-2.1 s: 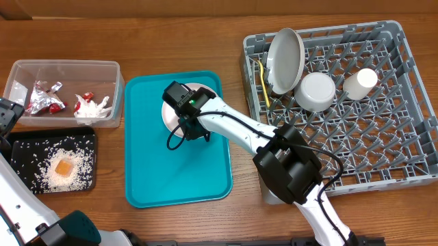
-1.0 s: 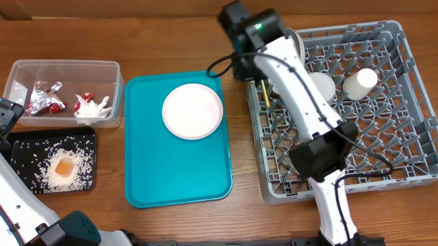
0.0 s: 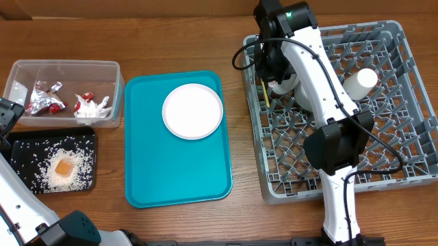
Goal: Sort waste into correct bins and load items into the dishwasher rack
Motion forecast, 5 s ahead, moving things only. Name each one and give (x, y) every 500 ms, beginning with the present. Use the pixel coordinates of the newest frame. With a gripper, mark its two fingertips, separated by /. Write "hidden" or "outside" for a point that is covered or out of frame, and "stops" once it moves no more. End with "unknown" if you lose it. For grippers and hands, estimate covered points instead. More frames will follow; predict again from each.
white plastic fork: (272, 79) (266, 82) (266, 82) (266, 82) (266, 82) (266, 81) (264, 81) (262, 81) stops
robot's right gripper: (269, 81)/(274, 80) (256, 83)/(283, 79) (251, 79)/(279, 75) (252, 73)/(278, 71) (253, 71)/(278, 71) (256, 66)/(282, 67) (252, 66)/(274, 68) (241, 67)/(261, 68) (248, 64)/(271, 65) (247, 65)/(269, 66) (239, 62)/(262, 64)

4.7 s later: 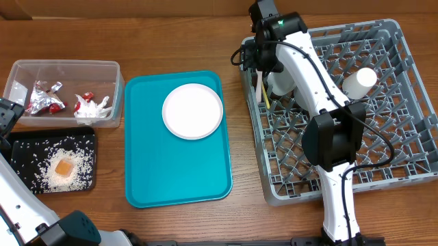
pale pink plate: (192, 111) (192, 111) (192, 111) (192, 111) (192, 111) (192, 111) (192, 114) (201, 114) (253, 91) (294, 93) (324, 101)
robot's right gripper: (244, 67)/(266, 68) (237, 57)/(260, 58) (205, 87)/(227, 85) (181, 114)/(215, 119) (190, 126)/(219, 141) (195, 129)/(217, 146) (207, 138)/(208, 139) (222, 125)/(222, 125) (288, 103)/(288, 103) (344, 110)/(344, 111) (362, 117)/(362, 117)

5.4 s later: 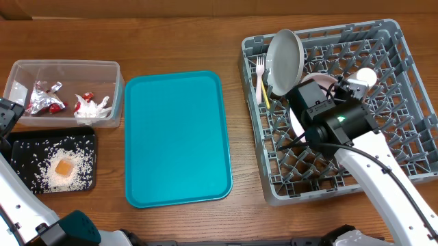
pale pink plate: (318, 110) (313, 116) (307, 125) (304, 126) (302, 124) stops
robot's right gripper: (352, 123)/(352, 123) (346, 127)/(347, 127) (342, 127)/(345, 127) (324, 113)/(331, 115) (274, 96)/(314, 105) (316, 122)/(359, 141) (313, 132)/(354, 151) (312, 131)/(354, 150) (336, 131)/(368, 152) (315, 138)/(344, 142) (313, 138)/(345, 137)

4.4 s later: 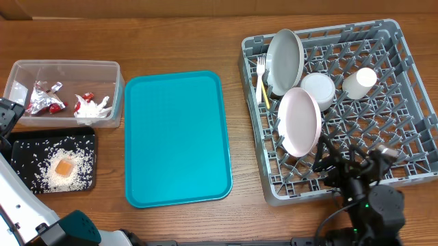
robot's left gripper: outside/(9, 122) outside/(9, 122) outside/(9, 122) outside/(9, 122) outside/(9, 122) (7, 144)/(38, 106) (89, 171)/(131, 152) (117, 116)/(157, 116) (104, 137)/(142, 135) (107, 148)/(142, 142) (106, 148)/(141, 142)
robot's right gripper: (320, 138)/(349, 145) (310, 138)/(341, 137) (320, 137)/(353, 138) stops

